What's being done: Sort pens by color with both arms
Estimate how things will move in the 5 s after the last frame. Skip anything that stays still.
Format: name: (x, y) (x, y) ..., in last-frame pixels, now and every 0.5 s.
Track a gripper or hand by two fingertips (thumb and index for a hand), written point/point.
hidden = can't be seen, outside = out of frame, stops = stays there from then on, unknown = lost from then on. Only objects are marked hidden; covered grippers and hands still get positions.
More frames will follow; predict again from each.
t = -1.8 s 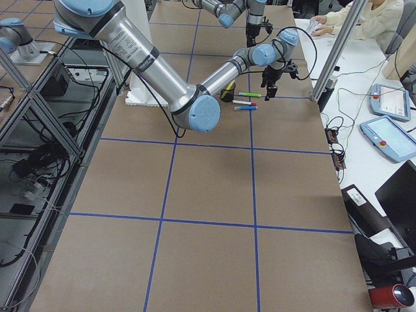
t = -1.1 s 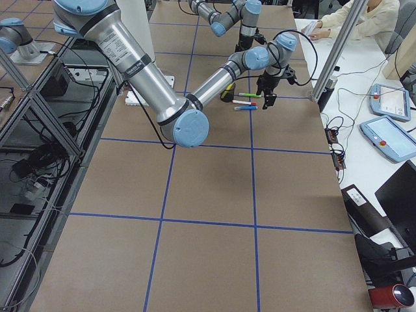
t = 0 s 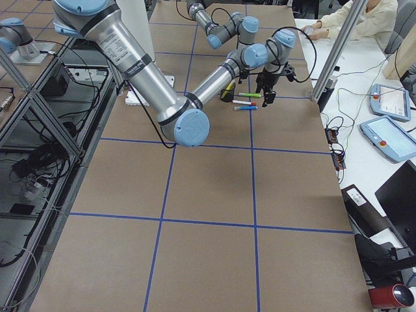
yellow pen: (229, 88) (229, 88) (229, 88) (228, 89) (228, 90) (236, 81) (244, 72) (250, 64) hidden hidden hidden
human hand on the left: (310, 29)/(302, 31) (311, 28)/(302, 31) (311, 28)/(303, 30) (310, 27)/(302, 28) (309, 25)/(302, 27) (314, 24)/(306, 24) (319, 22)/(311, 21) (324, 20)/(316, 18) (327, 18)/(321, 14) (332, 20)/(327, 17) (338, 23)/(334, 22)
human hand on the right: (311, 34)/(305, 38) (311, 34)/(305, 37) (311, 34)/(305, 37) (310, 33)/(304, 36) (309, 32)/(304, 36) outside outside outside outside outside (337, 26)/(335, 29)
robot's left gripper: (233, 78)/(239, 84) (231, 80)/(236, 85) (231, 81)/(235, 85) (232, 82)/(234, 84) (232, 82)/(233, 83) (232, 77)/(233, 78) (242, 61)/(244, 63) (258, 53)/(259, 54) (271, 61)/(272, 62) (273, 66)/(274, 67) (266, 66)/(267, 67)

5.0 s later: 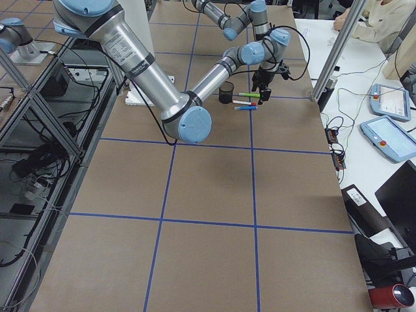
human hand on the left: (339, 23)/(334, 23) (337, 22)/(331, 20) (334, 20)/(329, 18) (339, 14)/(333, 12) (344, 8)/(339, 5) outside outside outside outside outside outside
human hand on the right: (337, 26)/(335, 29) (335, 24)/(332, 27) (332, 21)/(328, 25) (337, 16)/(333, 17) (343, 11)/(339, 9) outside outside outside outside outside outside
robot's left gripper: (266, 66)/(267, 67) (266, 67)/(267, 68) (266, 69)/(266, 70) (264, 71)/(264, 72) (263, 72)/(263, 73) (262, 71)/(263, 74) (253, 69)/(254, 72) (245, 50)/(245, 54) (254, 31)/(252, 35) (261, 7)/(258, 11) outside
robot's right gripper: (253, 92)/(259, 104) (253, 92)/(259, 104) (253, 92)/(259, 104) (253, 93)/(259, 105) (253, 94)/(259, 106) (253, 94)/(259, 106) (253, 94)/(259, 106) (256, 94)/(261, 107) (274, 105)/(279, 120) (289, 132)/(295, 149) (287, 162)/(293, 183)

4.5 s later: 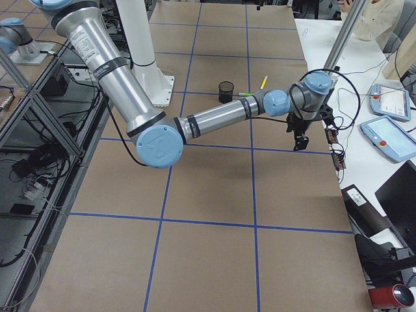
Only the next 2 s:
robot's left gripper: (261, 7)/(258, 11) outside outside outside outside
robot's right gripper: (289, 132)/(295, 149) (287, 162)/(293, 183) (272, 185)/(278, 208) (261, 195)/(265, 219) (254, 199)/(258, 223)

